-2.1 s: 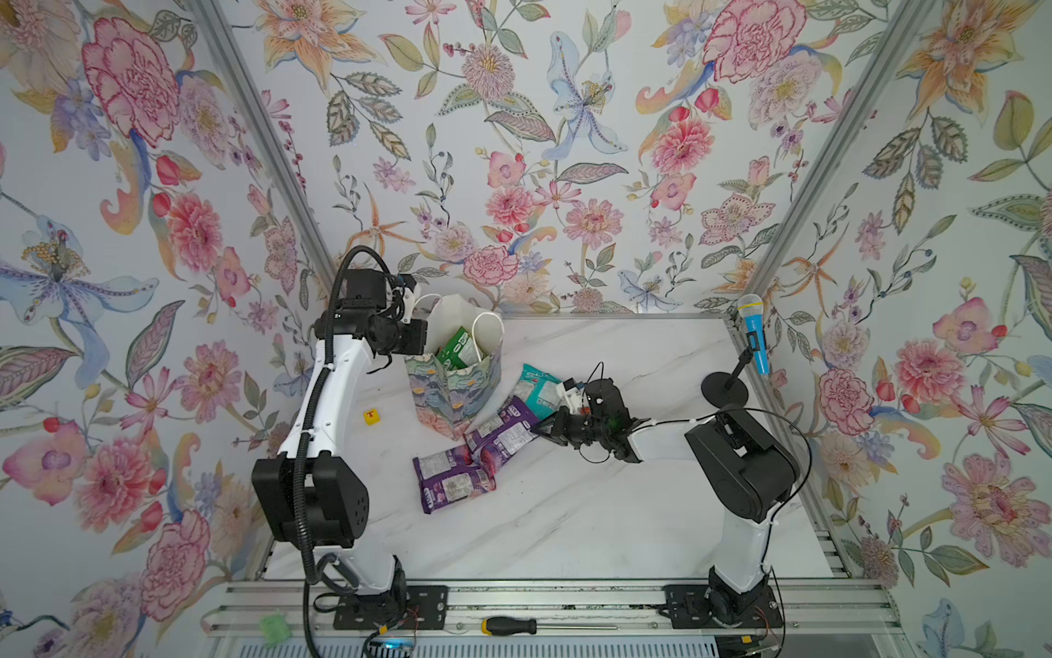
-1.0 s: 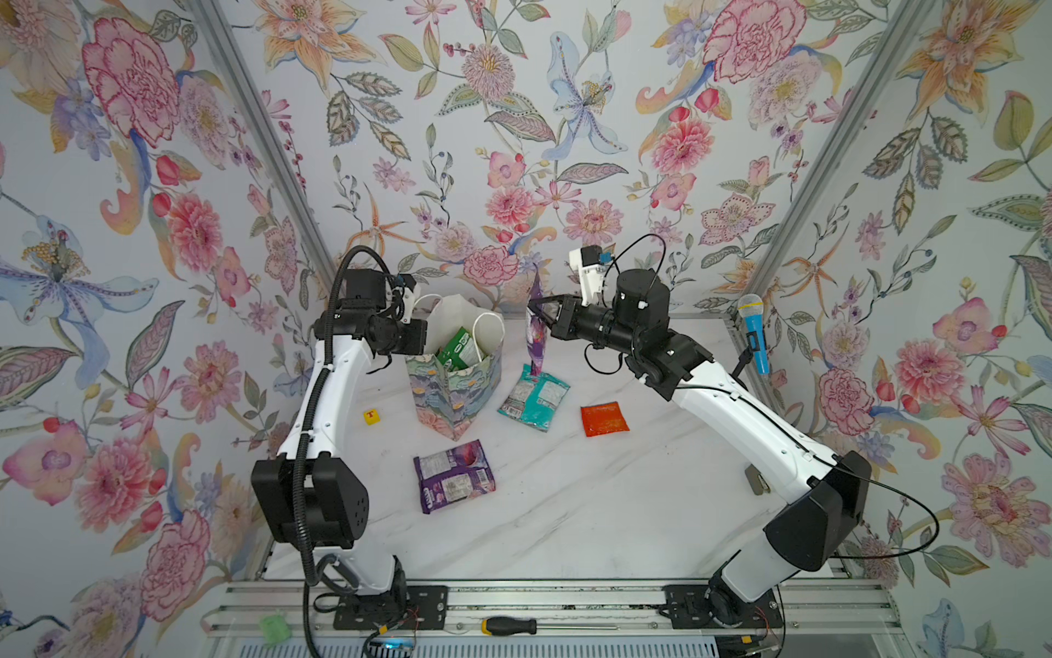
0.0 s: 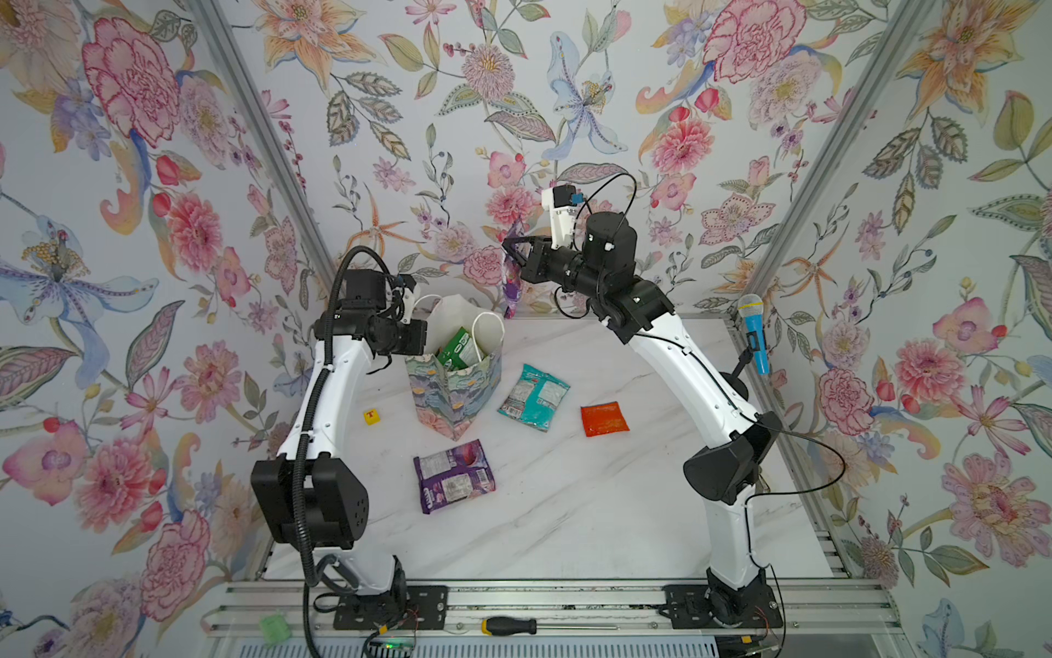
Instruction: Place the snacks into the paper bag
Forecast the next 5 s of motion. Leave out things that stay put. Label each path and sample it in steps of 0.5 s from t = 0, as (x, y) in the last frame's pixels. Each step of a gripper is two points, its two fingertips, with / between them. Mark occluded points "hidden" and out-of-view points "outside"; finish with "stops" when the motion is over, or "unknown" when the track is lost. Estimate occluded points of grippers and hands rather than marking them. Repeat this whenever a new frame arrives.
purple snack packet: (513, 270) (492, 272) (470, 287) (460, 303) (451, 329) (447, 364) stops
robot's left gripper: (427, 338)/(427, 338) (427, 338)/(427, 338) (427, 339)/(427, 338) (427, 338)/(427, 338) (427, 338)/(427, 338) (427, 338)/(427, 338) (427, 338)/(427, 338) (424, 333)/(426, 332) (417, 316)/(424, 315) (417, 324)/(433, 322) (430, 342)/(447, 341)
robot's right gripper: (504, 242)/(504, 242) (491, 249)/(492, 249) (465, 268)/(466, 268) (453, 283)/(453, 283) (447, 295)/(447, 295) (457, 286)/(469, 285) (466, 300)/(479, 296) (500, 352)/(515, 347) (535, 364)/(549, 363) (549, 356)/(563, 356) (562, 363)/(576, 364)

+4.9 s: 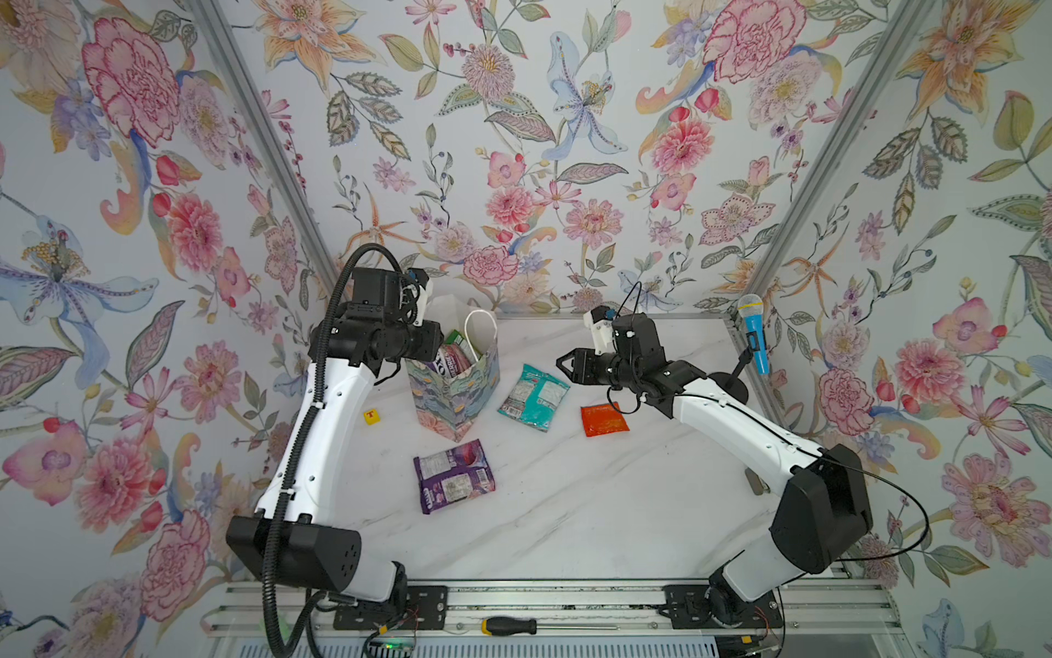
robot's left gripper: (429, 337)/(445, 337) (436, 351)/(452, 351) (437, 355)/(453, 355) (424, 310)/(448, 310) (399, 332)/(423, 330) (400, 341)/(421, 339) (405, 337)/(419, 336) (409, 339)/(419, 338) stops
robot's right gripper: (558, 362)/(572, 363) (568, 364)/(582, 366) (569, 364)/(583, 366) (580, 374)/(594, 377) (584, 375)/(597, 379) (587, 379)/(600, 383) (583, 388)/(595, 393) (573, 375)/(583, 379) (559, 366)/(569, 369) (548, 379)/(556, 382) (554, 387)/(555, 387)

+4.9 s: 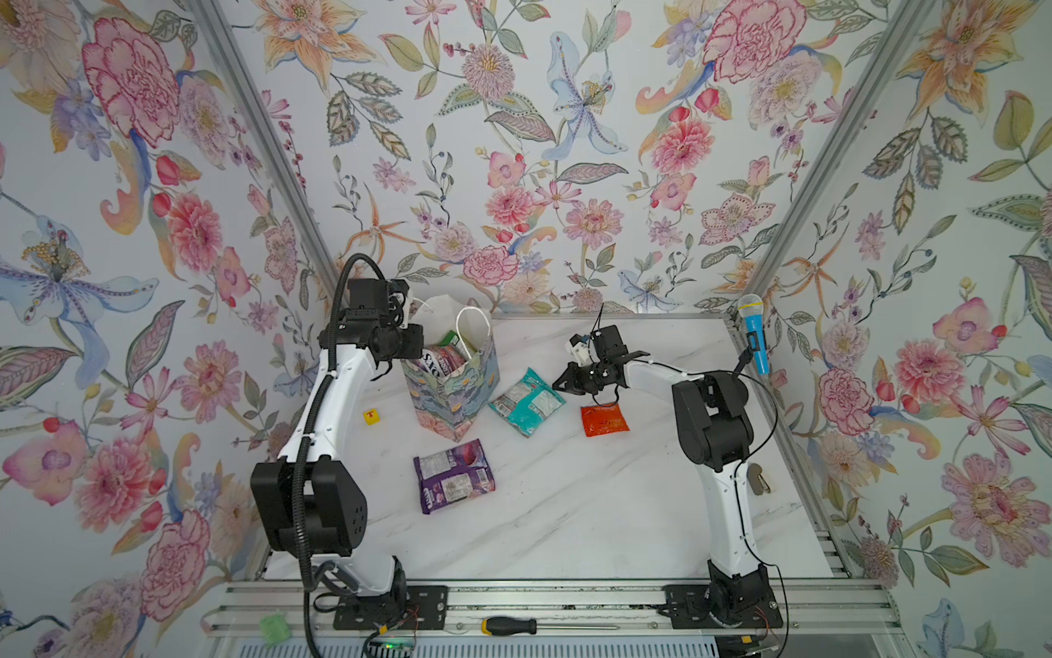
teal snack packet: (528, 403) (528, 403) (528, 403) (528, 403) (525, 396) (532, 349) (530, 277) (502, 266) (470, 275) (456, 307) (459, 339)
robot's right gripper: (553, 387)/(553, 387) (547, 383)/(558, 385) (543, 386)/(552, 386) (547, 388)/(555, 389) (547, 386)/(548, 386) (541, 321)/(542, 321) (525, 255)/(525, 255) (498, 247)/(498, 247) (467, 255)/(468, 255) (449, 283)/(449, 283) (453, 303)/(461, 301)

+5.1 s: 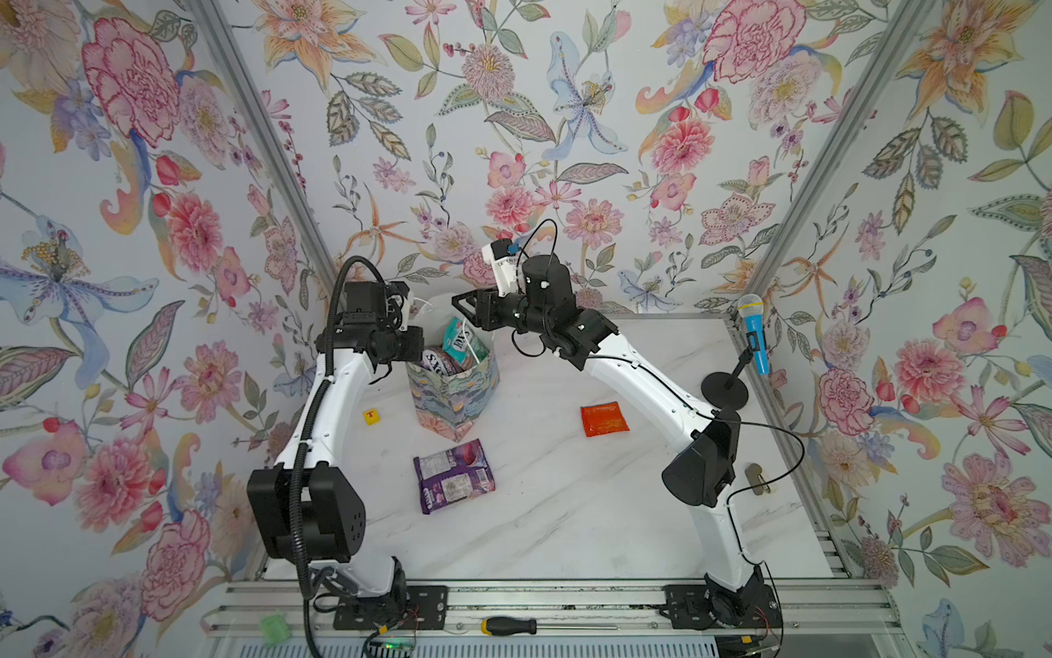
purple snack packet: (454, 475) (454, 475) (454, 475) (454, 475) (454, 475) (454, 475) (460, 474) (499, 457) (516, 447) (513, 447) (525, 424)
robot's right gripper: (453, 299)/(466, 297) (485, 299)/(500, 296) (529, 409)/(545, 408) (501, 458)/(514, 458) (485, 456)/(498, 457) (481, 463)/(492, 464) (490, 464)/(490, 464) (540, 440)/(543, 441) (542, 442)/(554, 446) (530, 440)/(540, 446) (539, 428)/(540, 429)

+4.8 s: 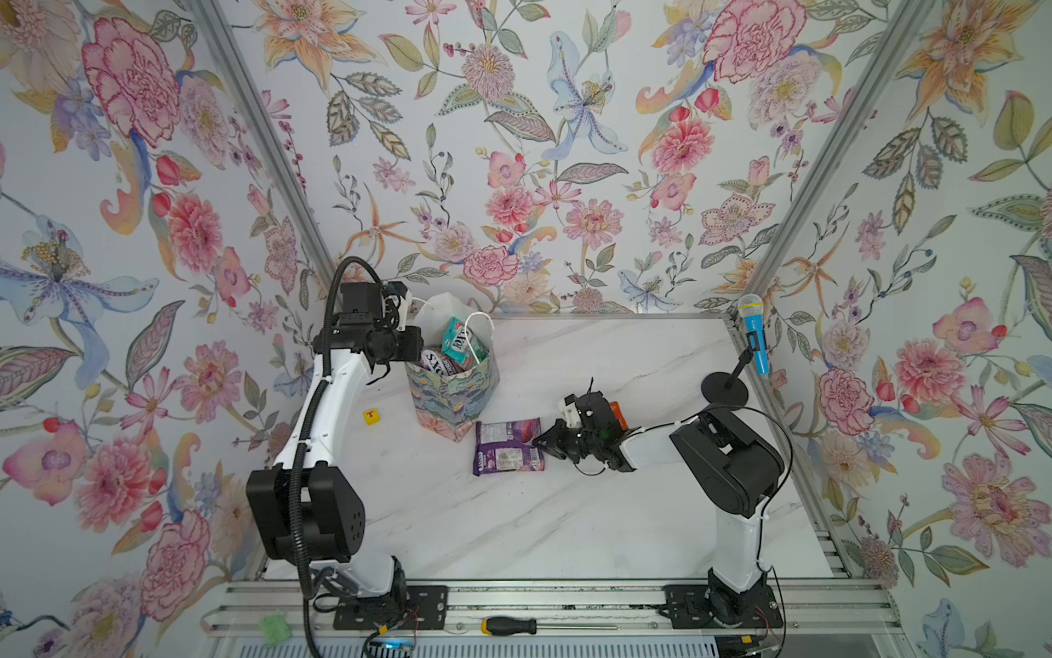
purple snack packet: (508, 446) (551, 392) (540, 320) (505, 277) (477, 279) (467, 310) (473, 326) (468, 341) stops
robot's right gripper: (534, 443)/(534, 443) (545, 384)/(545, 384) (546, 305)/(547, 305) (510, 244)/(511, 244) (465, 258)/(466, 258) (461, 301)/(461, 301) (471, 311)/(471, 311) (462, 308)/(474, 305) (466, 312)/(481, 309) (554, 331)/(572, 330) (623, 412)/(640, 420)

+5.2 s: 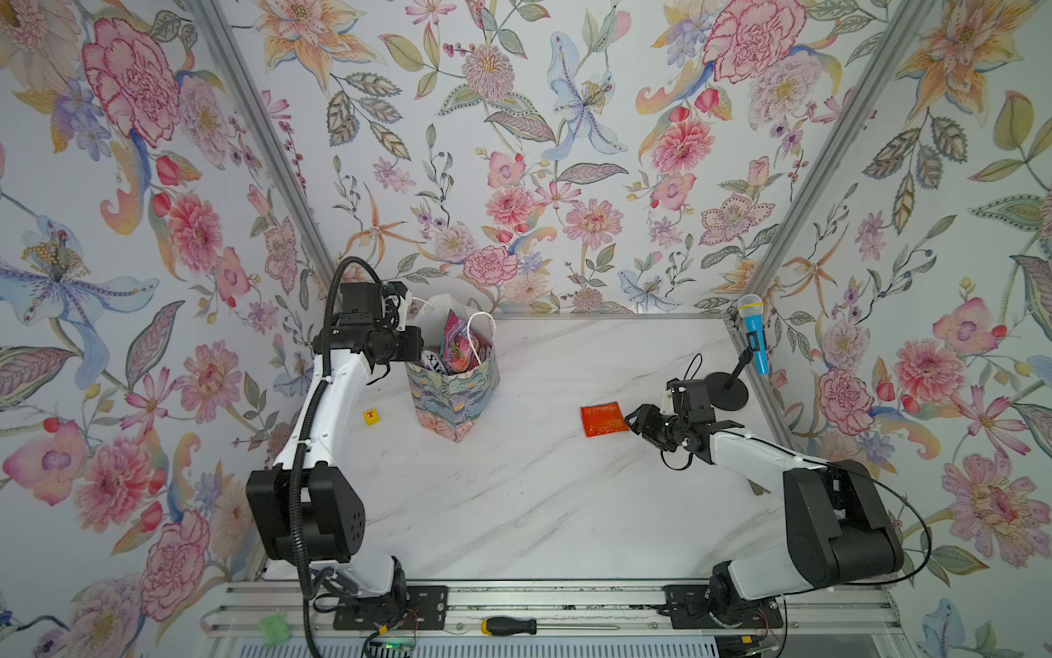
small orange snack packet: (603, 418) (602, 418) (594, 416) (581, 413) (572, 414) (570, 416) (570, 416) (569, 416) (569, 410) (579, 369) (561, 317)
robot's right gripper: (625, 420)/(641, 430) (619, 423)/(632, 435) (613, 413)/(623, 424) (596, 403)/(608, 412) (558, 385)/(570, 390) (562, 382)/(576, 386) (590, 405)/(604, 411) (582, 414)/(593, 420) (585, 417)/(585, 417) (579, 363)/(579, 364) (545, 273)/(546, 274)

